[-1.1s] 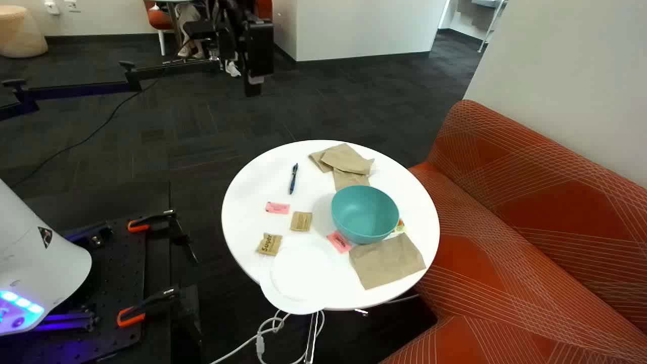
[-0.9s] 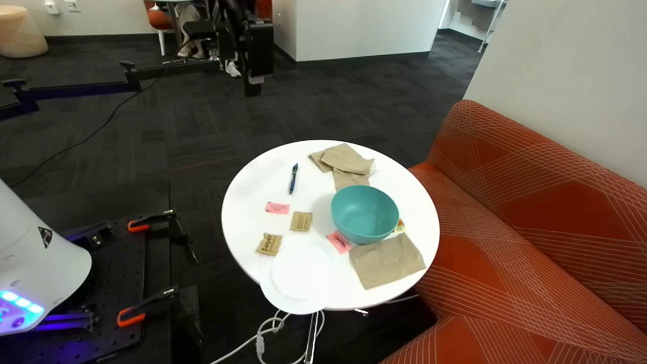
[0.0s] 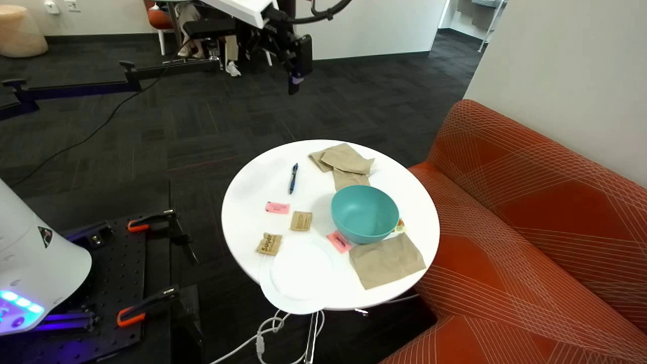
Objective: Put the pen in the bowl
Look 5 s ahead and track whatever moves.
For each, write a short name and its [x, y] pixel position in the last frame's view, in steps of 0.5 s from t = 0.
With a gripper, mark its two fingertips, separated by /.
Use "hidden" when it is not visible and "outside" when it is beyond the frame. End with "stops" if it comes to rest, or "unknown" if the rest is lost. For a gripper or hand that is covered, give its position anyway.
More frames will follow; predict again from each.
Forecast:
blue pen: [293, 179] [293, 179] [293, 179] [293, 179] [293, 179] [293, 179] [293, 179] [295, 179] [305, 175] [324, 165] [354, 168]
gripper: [294, 91]/[260, 73] [302, 112]/[268, 103] [301, 132]/[270, 126] [303, 131]/[271, 126] [303, 146]/[273, 142] [302, 168]/[273, 165] [309, 174]/[282, 171] [308, 175]/[294, 174] [307, 172]/[302, 172] [331, 156]/[327, 155] [364, 159]/[359, 158]

